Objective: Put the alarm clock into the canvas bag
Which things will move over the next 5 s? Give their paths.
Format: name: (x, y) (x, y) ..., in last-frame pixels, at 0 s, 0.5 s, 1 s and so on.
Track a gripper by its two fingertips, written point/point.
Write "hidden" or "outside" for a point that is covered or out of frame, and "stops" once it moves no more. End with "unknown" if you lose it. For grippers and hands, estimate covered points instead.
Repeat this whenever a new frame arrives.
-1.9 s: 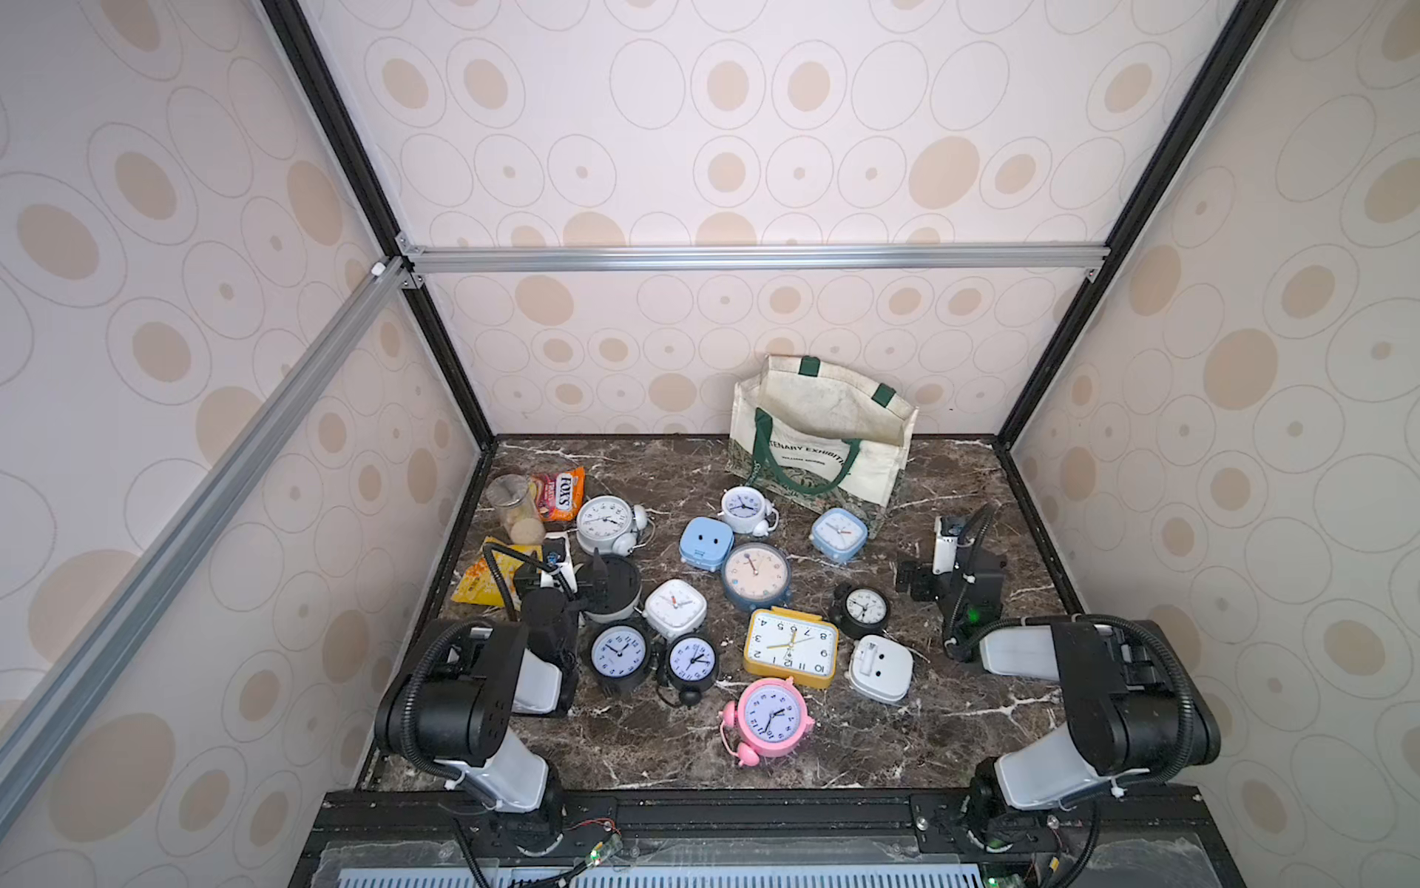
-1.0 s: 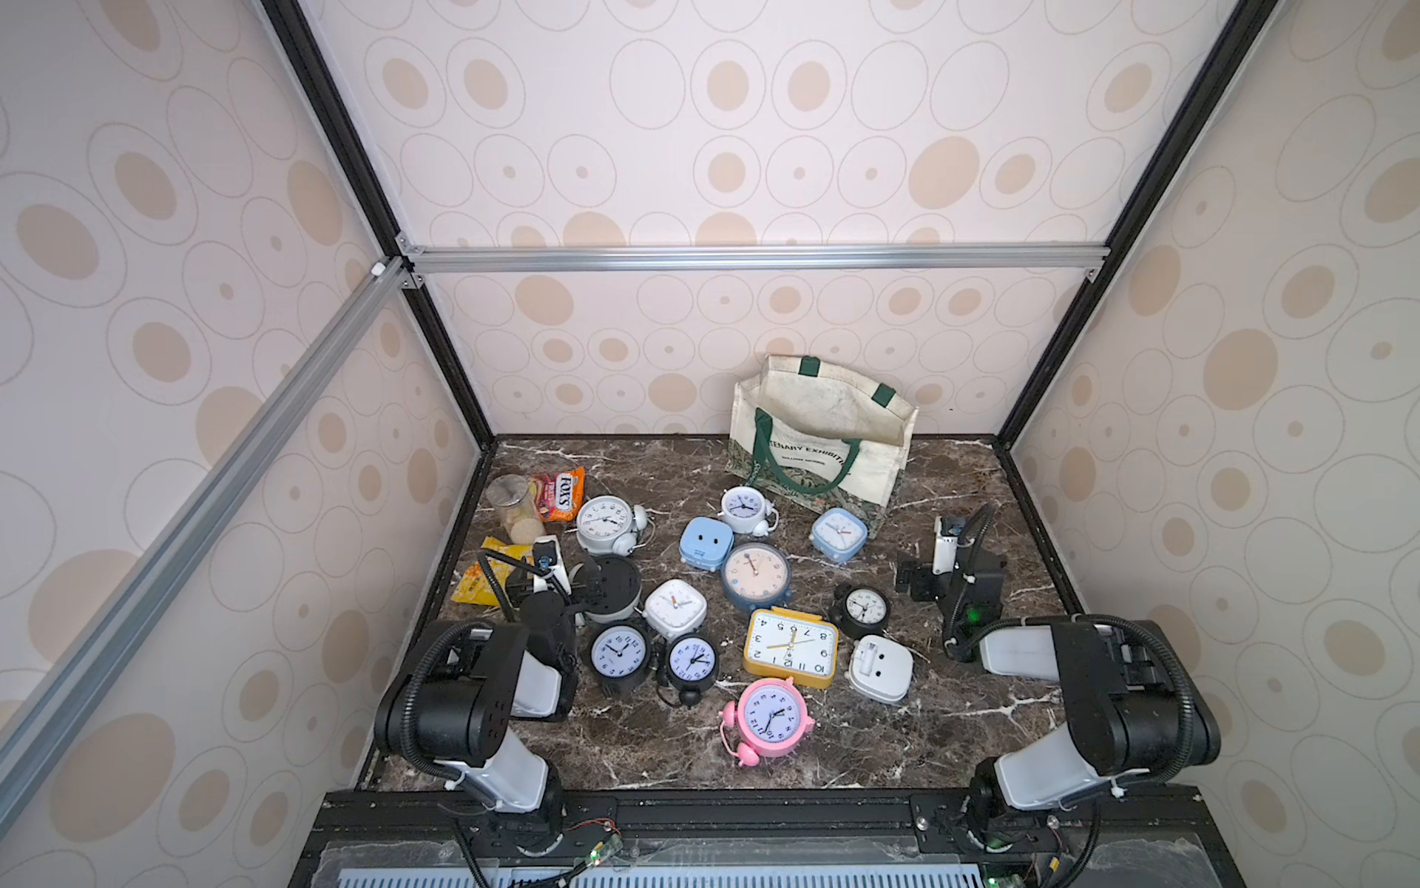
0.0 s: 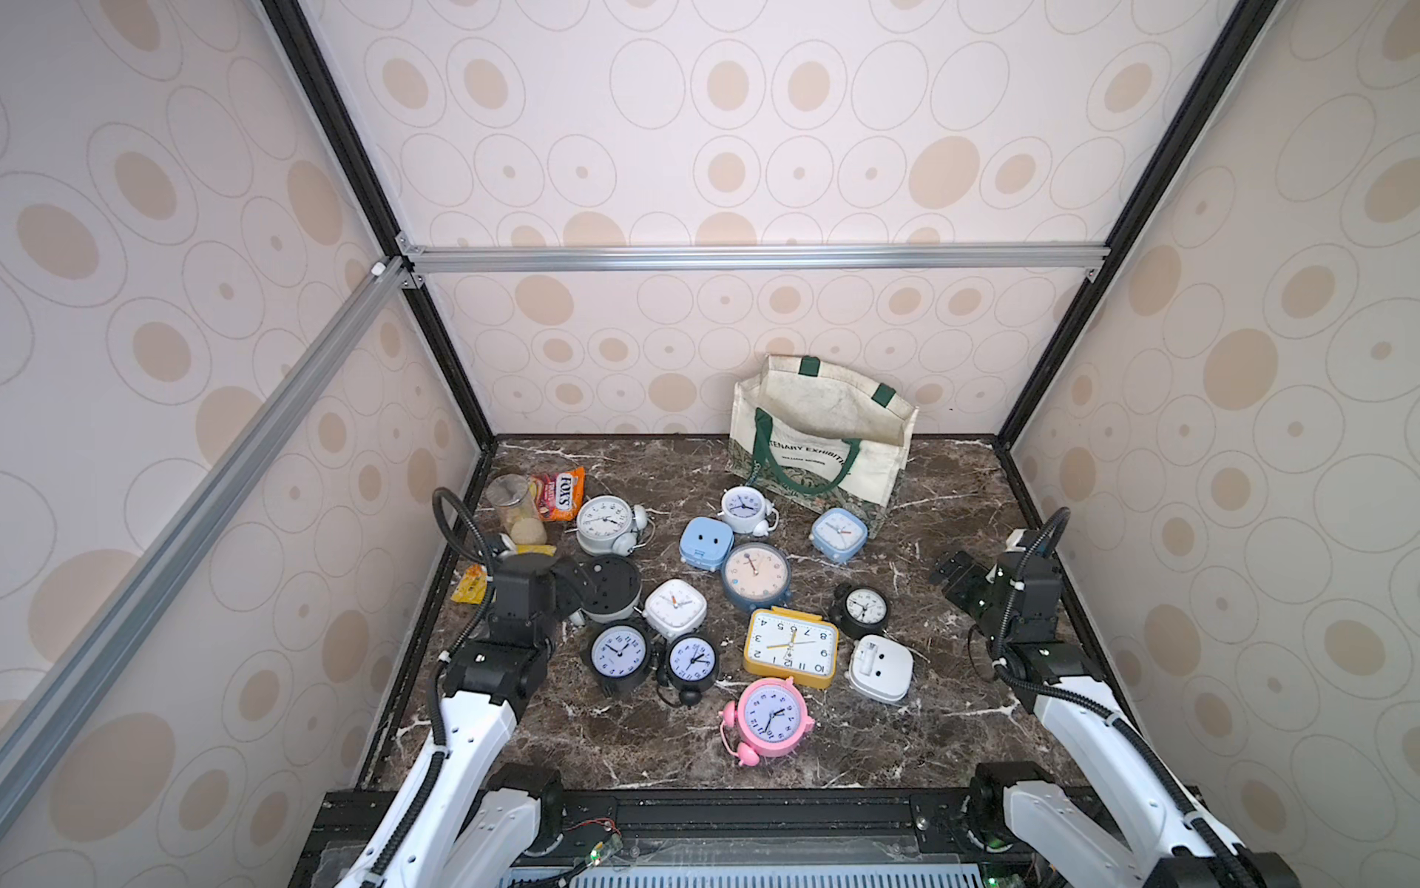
black round alarm clock: (619, 653) (619, 653) (619, 653) (627, 648) (652, 630) (672, 614) (671, 610) (668, 605) (666, 602) (669, 600) (672, 584)
white square alarm clock: (674, 608) (674, 608) (674, 608) (674, 608) (690, 590) (704, 571) stops
robot's left gripper: (520, 597)/(573, 562) (567, 650)/(619, 622) (593, 661)/(642, 628) (574, 677)/(620, 637) (610, 671)/(656, 637) (661, 625)/(716, 611) (604, 618)/(662, 619) (622, 614)/(676, 626) (634, 626)/(686, 640) (636, 630)/(678, 640) (629, 609)/(672, 618)
robot's right gripper: (939, 551)/(984, 584) (901, 580)/(944, 603) (884, 586)/(926, 603) (858, 589)/(900, 601) (835, 590)/(881, 592) (832, 595)/(878, 597) (811, 601)/(853, 599) (775, 599)/(814, 593) (768, 599)/(807, 592) (768, 599)/(807, 593) (769, 582)/(810, 576)

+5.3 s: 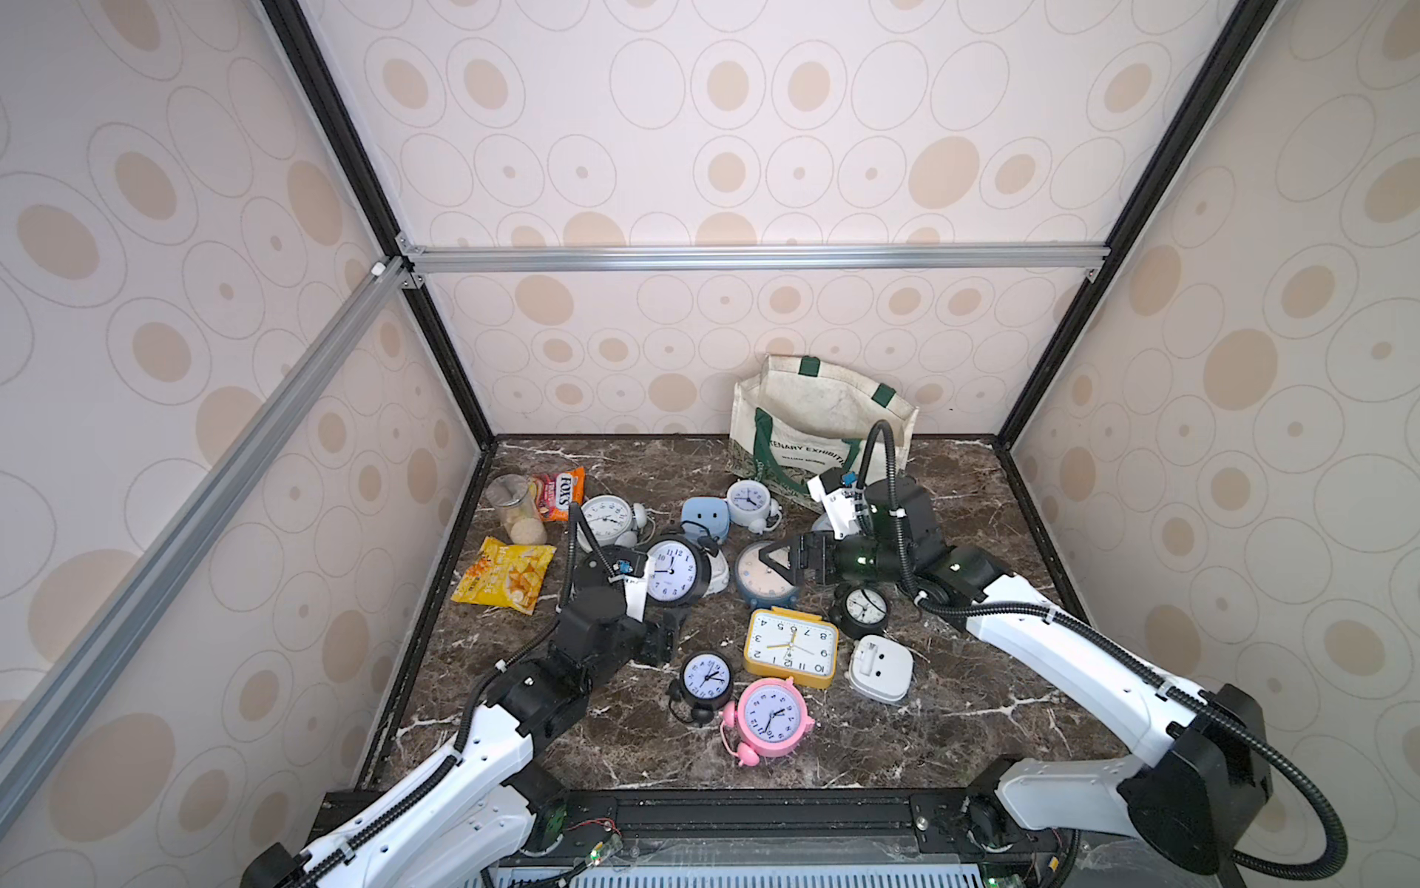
black round alarm clock: (674, 571) (713, 574) (736, 574) (740, 576) (743, 578) (757, 570) (812, 509) (829, 403) hidden hidden hidden
robot's left gripper: (645, 598)/(688, 611) (704, 586)/(740, 615) (714, 586)/(748, 619) (717, 589)/(750, 622) (717, 589)/(750, 622) (714, 585)/(756, 627) (686, 560)/(736, 602) (697, 567)/(743, 611) stops
robot's right gripper: (761, 554)/(800, 550) (760, 531)/(789, 532) (766, 536)/(778, 538) (769, 537)/(776, 538) (770, 539)/(772, 539) (770, 538)/(773, 538) (842, 483)/(846, 484) (857, 362)/(862, 363) (803, 365)/(807, 365) (831, 382)/(835, 383) (822, 408)/(836, 412)

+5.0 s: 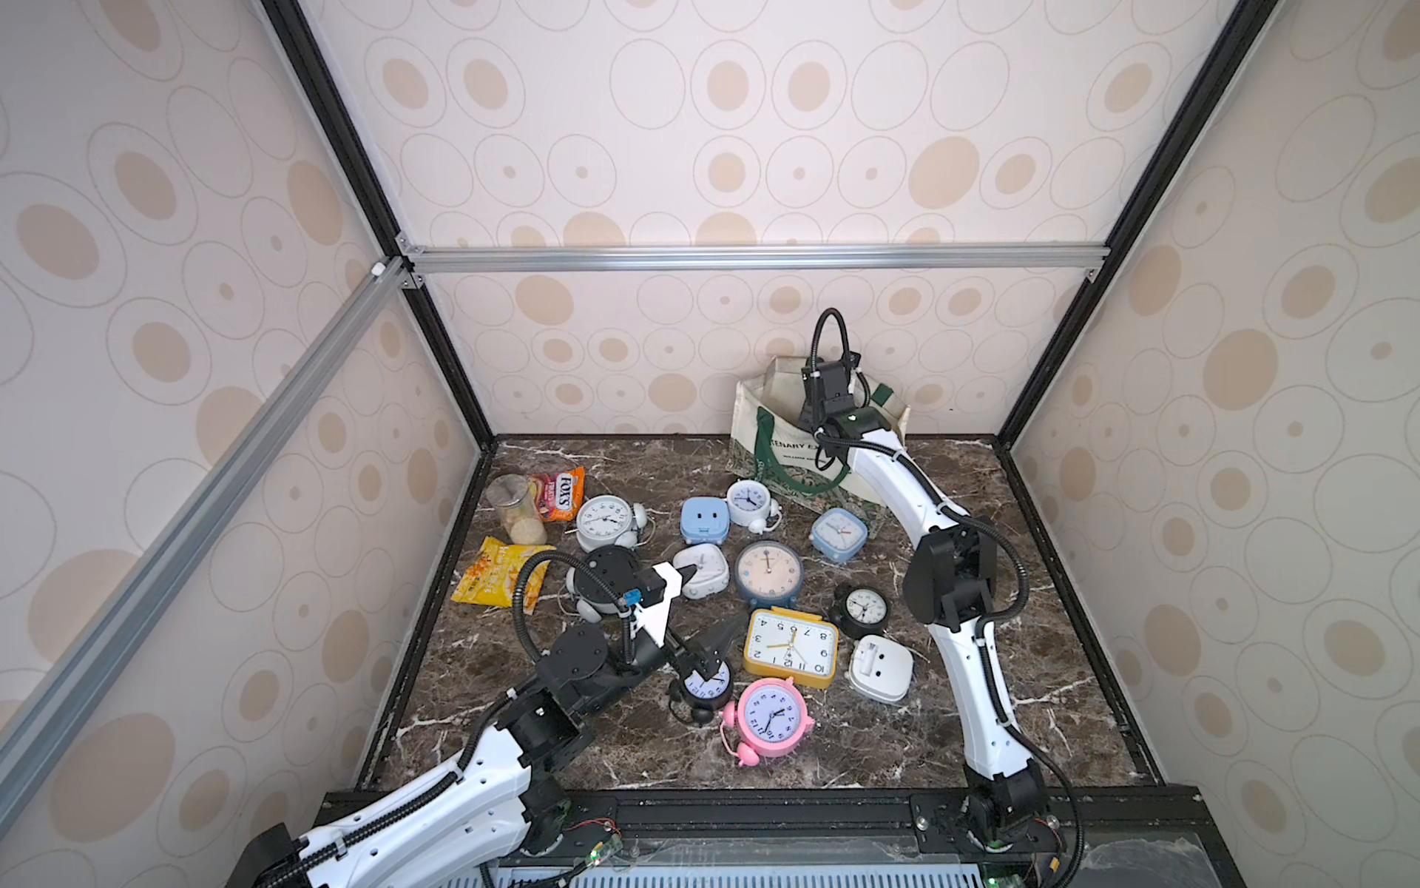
white twin-bell clock with black back: (606, 582) (606, 582) (606, 582) (606, 582) (606, 582) (607, 581) (611, 575) (597, 560) (619, 552) (674, 551) (699, 554)
robot's left gripper: (698, 570)/(745, 615) (650, 559)/(709, 583) (565, 591)/(620, 571) (538, 632)/(568, 600) (549, 633)/(565, 607) (565, 617)/(572, 601) (571, 598)/(573, 594) (566, 559)/(567, 558) (598, 527)/(600, 526) (661, 524)/(663, 525) (687, 525)/(689, 526)
robot's right gripper: (822, 408)/(836, 412) (817, 401)/(856, 410) (777, 434)/(825, 432) (692, 552)/(727, 538) (658, 573)/(688, 563) (636, 569)/(665, 561) (628, 569)/(656, 563) (652, 561)/(687, 552) (696, 516)/(729, 507) (697, 513)/(725, 527) (687, 511)/(701, 530)

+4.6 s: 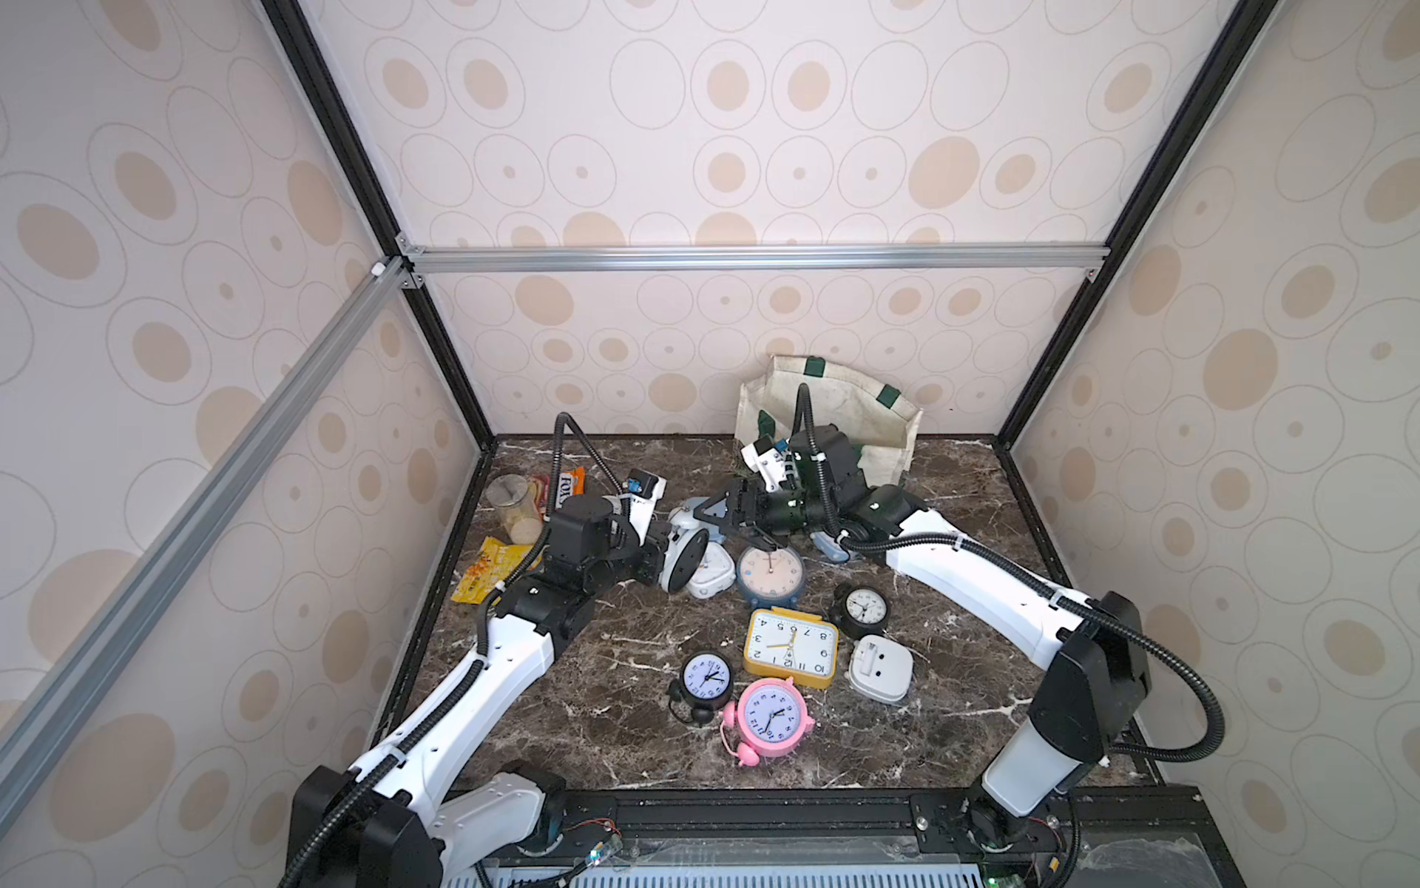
white twin-bell clock with black back: (686, 551) (702, 554) (706, 552) (707, 548) (748, 490) (801, 435) (831, 414) (816, 426) (813, 427) stops
robot's left gripper: (668, 526)/(670, 527) (691, 525)/(693, 526) (695, 529)/(697, 530) (692, 525)/(707, 532) (667, 487)/(719, 516) (660, 541)/(709, 566) (653, 545)/(703, 571) (651, 552)/(701, 575) (634, 551)/(688, 562) (608, 547)/(661, 540) (571, 520)/(611, 496)
robot's right gripper: (694, 513)/(719, 530) (686, 510)/(699, 529) (681, 514)/(687, 523) (685, 515)/(686, 517) (733, 482)/(734, 484) (823, 331)/(824, 333) (820, 388)/(821, 390) (805, 406)/(806, 409) (804, 386)/(822, 416) (773, 397)/(809, 412) (684, 510)/(712, 514)

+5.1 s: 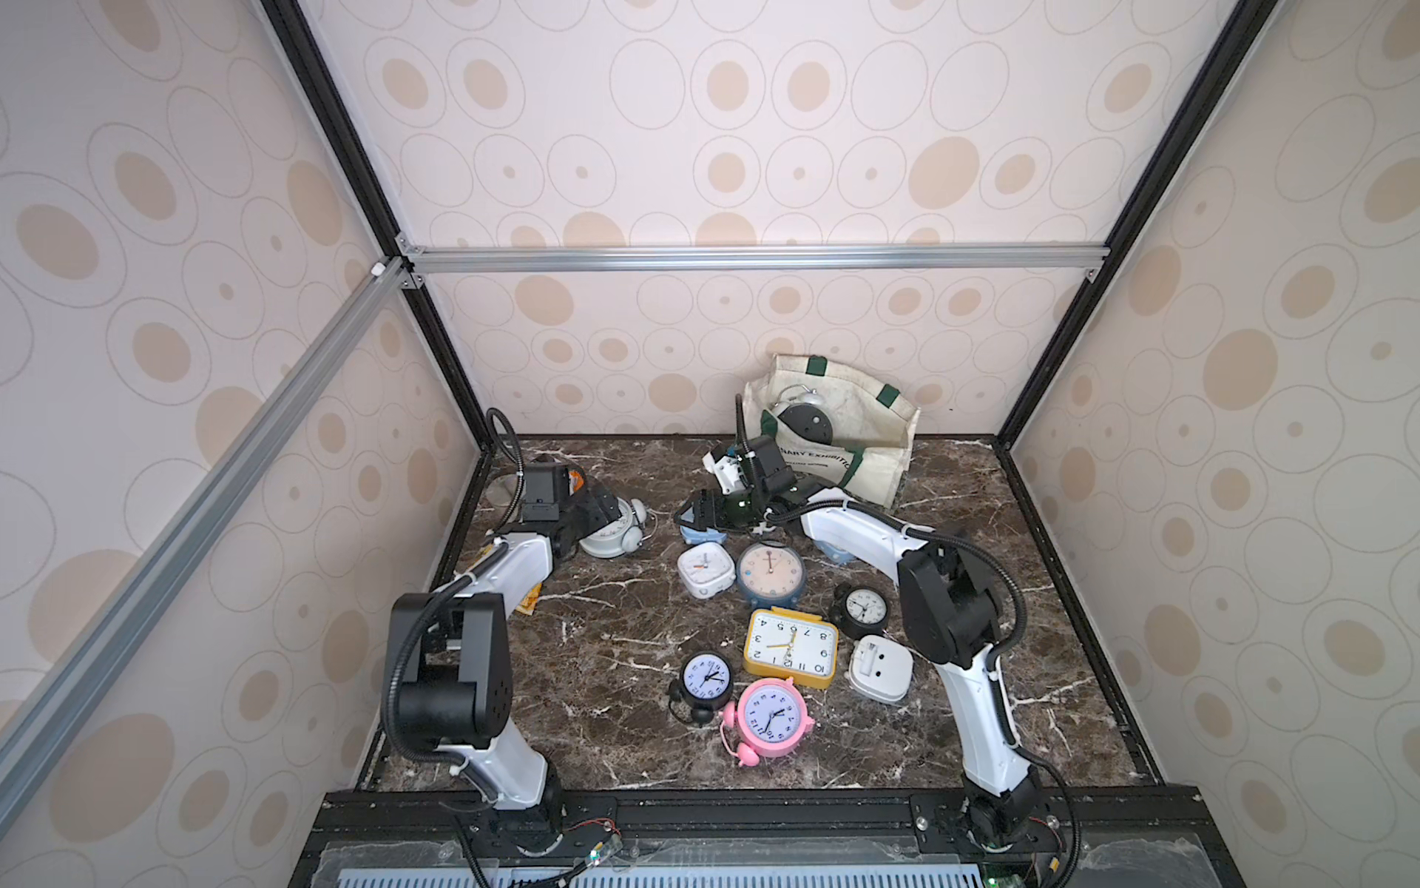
large white twin-bell alarm clock: (612, 524) (615, 524) (617, 526) (622, 522) (628, 519) (638, 521) (650, 526) (650, 526) (650, 526) (653, 526) (665, 521)
light blue square alarm clock: (703, 519) (703, 519) (703, 519) (706, 515) (709, 510) (710, 505) (710, 499) stops
robot's left gripper: (573, 521)/(612, 498) (572, 526)/(609, 505) (582, 516)/(614, 498) (592, 526)/(621, 510) (597, 524)/(625, 510) (603, 522)/(628, 510) (627, 554)/(653, 544) (622, 545)/(654, 528) (617, 529)/(651, 509) (619, 533)/(652, 513) (608, 522)/(647, 501)
robot's right gripper: (673, 518)/(700, 522) (648, 521)/(671, 528) (641, 522)/(663, 529) (648, 515)/(664, 522) (651, 499)/(663, 507) (659, 502)/(669, 508) (675, 544)/(685, 550) (678, 508)/(693, 519) (674, 507)/(685, 517) (675, 507)/(678, 510) (687, 513)/(688, 514)

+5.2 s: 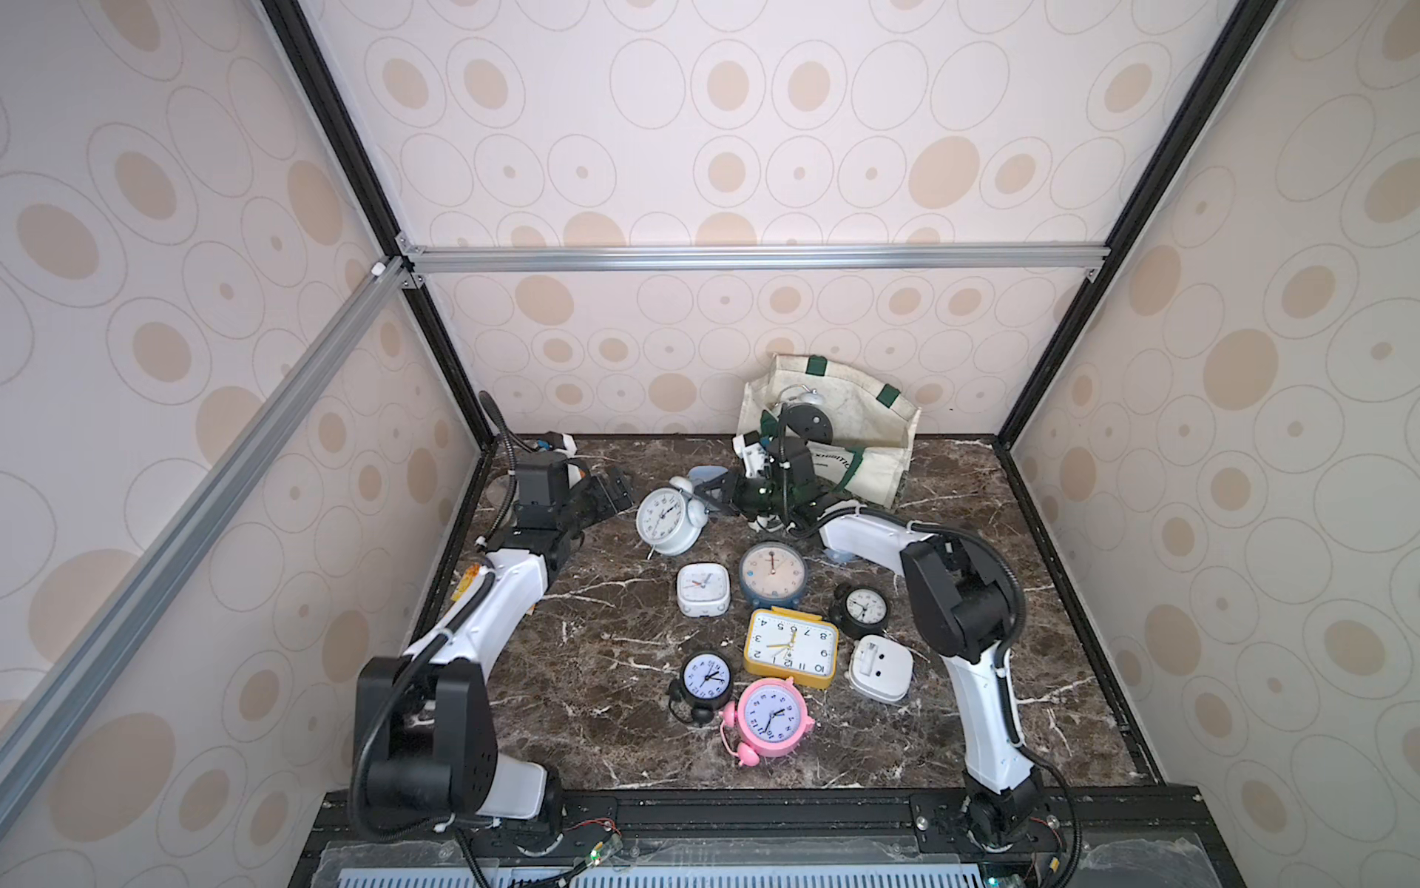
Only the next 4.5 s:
large white twin-bell alarm clock: (672, 517) (725, 413) (846, 390) hidden hidden hidden hidden hidden hidden hidden
robot's left gripper: (590, 496)/(635, 476) (601, 510)/(647, 511) (662, 545)/(688, 567) (663, 555)/(690, 577) (660, 554)/(688, 576) (656, 554)/(686, 572) (638, 566)/(680, 564) (675, 643)/(729, 651) (675, 672)/(730, 688) (674, 671)/(729, 688)
robot's right gripper: (693, 490)/(695, 491) (757, 386)/(759, 386) (867, 364)/(870, 365) (838, 379)/(841, 379) (854, 399)/(857, 399) (840, 419)/(875, 421) (813, 388)/(873, 390) (829, 468)/(892, 468) (842, 565)/(896, 560) (841, 579)/(892, 575)

